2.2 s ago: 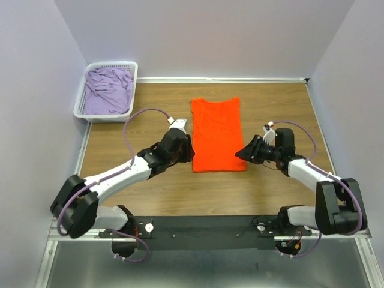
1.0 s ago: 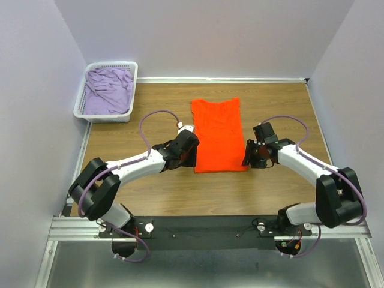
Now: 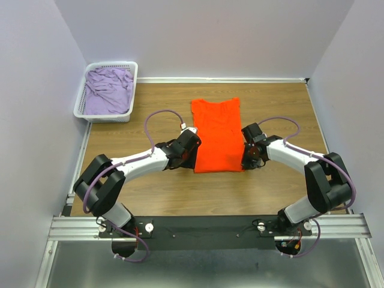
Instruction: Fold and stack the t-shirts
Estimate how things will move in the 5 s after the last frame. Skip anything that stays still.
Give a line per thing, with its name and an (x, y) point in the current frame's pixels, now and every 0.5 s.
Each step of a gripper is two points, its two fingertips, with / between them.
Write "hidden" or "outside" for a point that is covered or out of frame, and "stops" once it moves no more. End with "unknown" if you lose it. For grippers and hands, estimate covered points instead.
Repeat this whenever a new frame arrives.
orange t-shirt: (218, 136) (218, 136) (218, 136) (218, 136) (216, 145) (213, 161) (211, 150) (210, 146) (208, 144) (207, 142) (207, 140)
robot's left gripper: (184, 162)/(193, 164) (185, 166)/(194, 168) (192, 169)/(201, 170) (198, 170)/(201, 170) (199, 178)/(199, 178) (196, 194)/(196, 194) (190, 165)/(190, 165) (186, 150)/(186, 150) (183, 136)/(183, 136) (183, 133)/(183, 133) (173, 130)/(184, 130)
robot's right gripper: (244, 169)/(244, 169) (244, 168)/(244, 168) (244, 168)/(244, 168) (244, 168)/(244, 168) (245, 176)/(245, 176) (251, 180)/(251, 180) (242, 149)/(242, 149) (235, 134)/(235, 134) (230, 121)/(230, 121) (225, 120)/(225, 120) (223, 119)/(232, 119)

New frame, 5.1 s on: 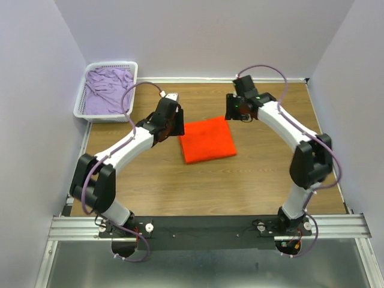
orange t-shirt: (207, 140) (207, 140) (206, 140) (204, 140) (203, 140) (203, 140) (203, 140) (203, 140) (227, 130) (266, 114) (277, 110)
robot's left gripper: (173, 129)/(183, 129) (187, 126)/(193, 126) (181, 127)/(185, 126) (182, 121)/(189, 120) (185, 158)/(189, 157) (167, 144)/(178, 141) (138, 129)/(158, 125) (136, 131)/(155, 128) stops
robot's right gripper: (226, 118)/(234, 119) (218, 118)/(223, 120) (218, 118)/(221, 121) (222, 121)/(225, 123) (225, 153)/(228, 155) (230, 143)/(236, 146) (224, 146)/(234, 149) (223, 142)/(229, 144) (241, 130)/(241, 130) (291, 114)/(292, 114) (267, 104)/(278, 104)

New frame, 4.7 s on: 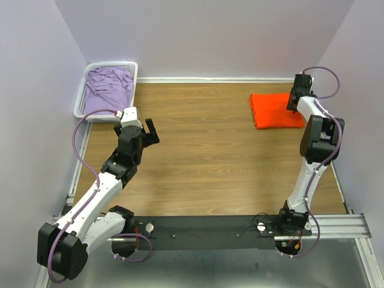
orange t-shirt: (277, 110) (277, 110) (277, 110) (278, 109) (284, 95) (289, 90) stops
robot's left gripper: (134, 131)/(153, 128) (133, 131)/(153, 128) (133, 131)/(152, 127) (136, 131)/(155, 128) (141, 136)/(160, 134) (143, 137)/(162, 136) (144, 137)/(163, 136) (144, 137)/(163, 136) (146, 138)/(165, 137) (141, 135)/(161, 133) (113, 127)/(136, 120)
robot's right gripper: (293, 109)/(301, 111) (249, 115)/(259, 113) (253, 123)/(260, 120) (260, 119)/(260, 119) (266, 105)/(266, 105) (274, 99)/(274, 99) (273, 98)/(273, 98) (267, 97)/(267, 97) (268, 98)/(270, 96) (258, 102)/(271, 92) (276, 87)/(302, 89)

